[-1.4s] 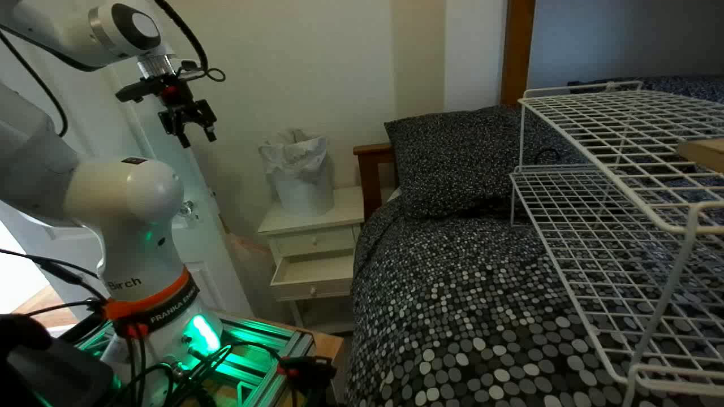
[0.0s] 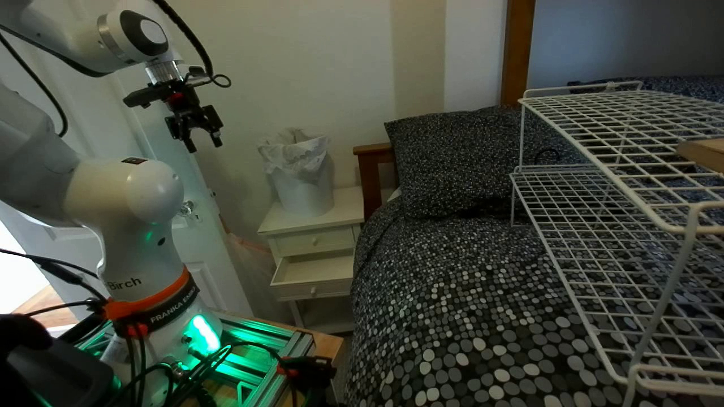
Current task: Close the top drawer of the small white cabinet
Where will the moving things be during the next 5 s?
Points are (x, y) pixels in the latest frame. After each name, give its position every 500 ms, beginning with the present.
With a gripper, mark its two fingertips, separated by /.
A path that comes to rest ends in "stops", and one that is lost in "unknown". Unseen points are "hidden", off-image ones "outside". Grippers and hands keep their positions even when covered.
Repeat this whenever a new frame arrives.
gripper: (220, 146)/(196, 152) (248, 182)/(220, 186) (273, 184)/(244, 189) (296, 207)/(267, 212) (311, 242)/(282, 246) (313, 244)/(284, 247) (310, 271)/(282, 272) (311, 291)/(285, 291) (313, 295)/(287, 294) (319, 298)/(295, 298) (323, 289)/(299, 289)

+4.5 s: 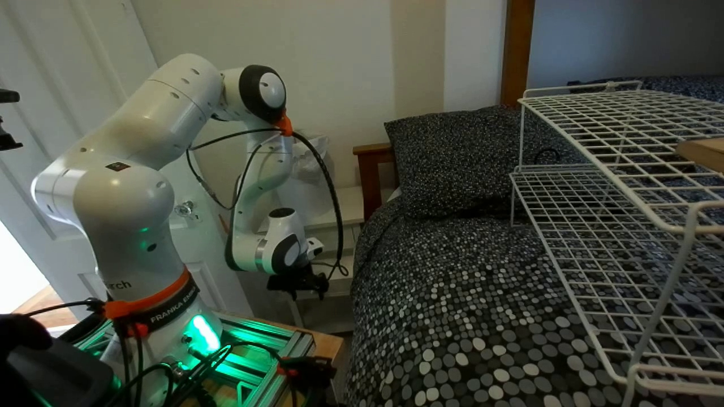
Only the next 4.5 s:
white drawer with round knob: (315, 275) (315, 275) (315, 272) (317, 265) (318, 262) stops
gripper: (320, 297)/(295, 298) (323, 289)/(300, 289) (324, 290)/(301, 291) (327, 274)/(304, 275) (327, 273)/(305, 274) (329, 269)/(307, 271) (331, 264)/(311, 265) (335, 275)/(314, 275) (326, 280)/(305, 280) (326, 254)/(303, 254)

